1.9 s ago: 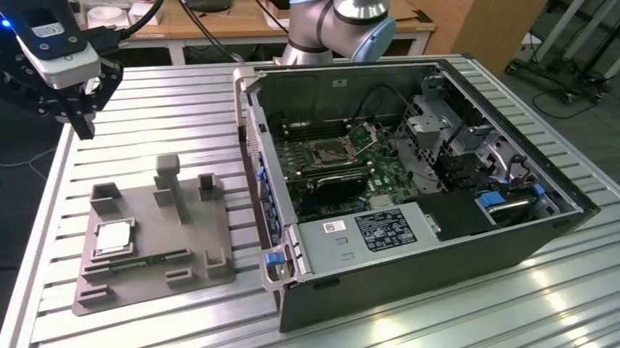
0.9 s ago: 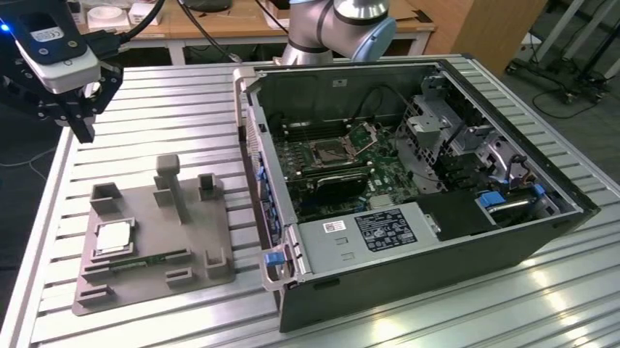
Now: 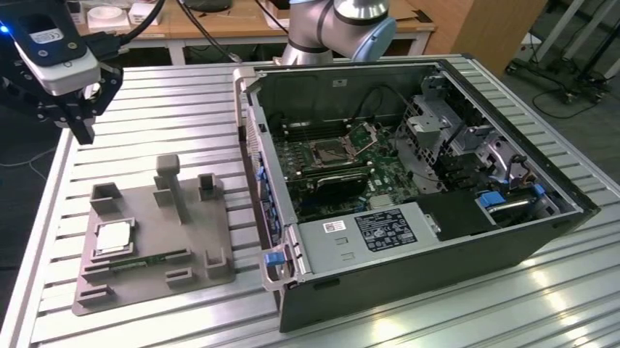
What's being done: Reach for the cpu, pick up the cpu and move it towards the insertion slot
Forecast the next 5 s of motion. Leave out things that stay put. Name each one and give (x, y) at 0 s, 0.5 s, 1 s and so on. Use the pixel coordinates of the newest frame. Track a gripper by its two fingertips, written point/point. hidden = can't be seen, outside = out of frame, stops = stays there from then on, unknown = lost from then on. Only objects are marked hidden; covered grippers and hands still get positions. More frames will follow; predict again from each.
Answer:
robot gripper: (83, 143)/(91, 142) (82, 148)/(90, 146) (80, 151)/(90, 150) (74, 153)/(94, 151) (64, 154)/(103, 150) (56, 155)/(110, 148) stops

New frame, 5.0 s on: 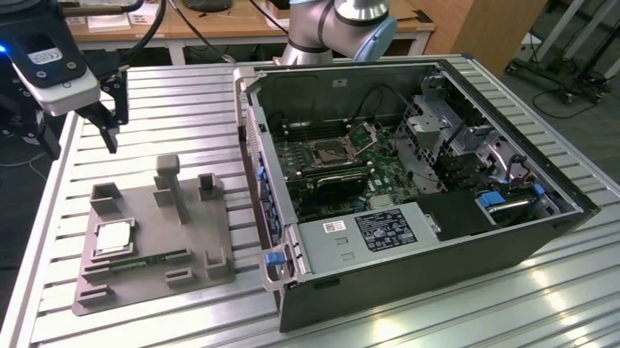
robot gripper: (55, 159)/(113, 152) (56, 160)/(113, 153) (56, 161)/(114, 154) (57, 162)/(114, 155) (57, 163)/(115, 156) (57, 164)/(116, 158) (59, 170)/(117, 164) (61, 178)/(118, 171) (63, 185)/(120, 178) (65, 192)/(121, 185) (68, 199)/(123, 191)

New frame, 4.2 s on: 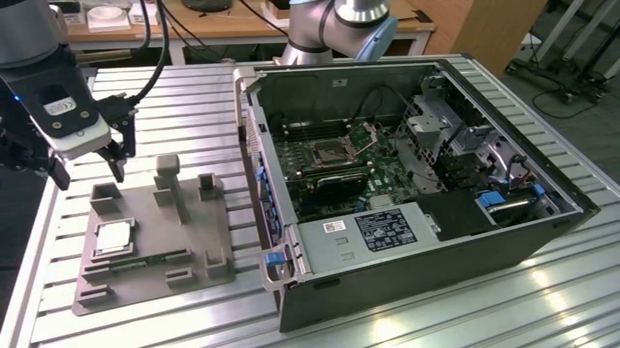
robot gripper: (64, 189)/(120, 181) (66, 195)/(122, 187) (69, 201)/(124, 193) (72, 208)/(125, 200) (74, 214)/(127, 206) (77, 219)/(130, 211) stops

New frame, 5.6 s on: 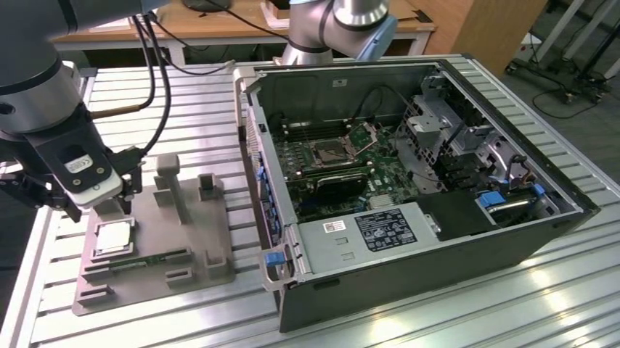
robot gripper: (77, 221)/(128, 214) (73, 222)/(124, 214) (75, 225)/(125, 217) (77, 228)/(127, 220) (77, 231)/(130, 223) (76, 233)/(132, 225) (76, 235)/(134, 227) (76, 237)/(136, 228) (76, 239)/(138, 230) stops

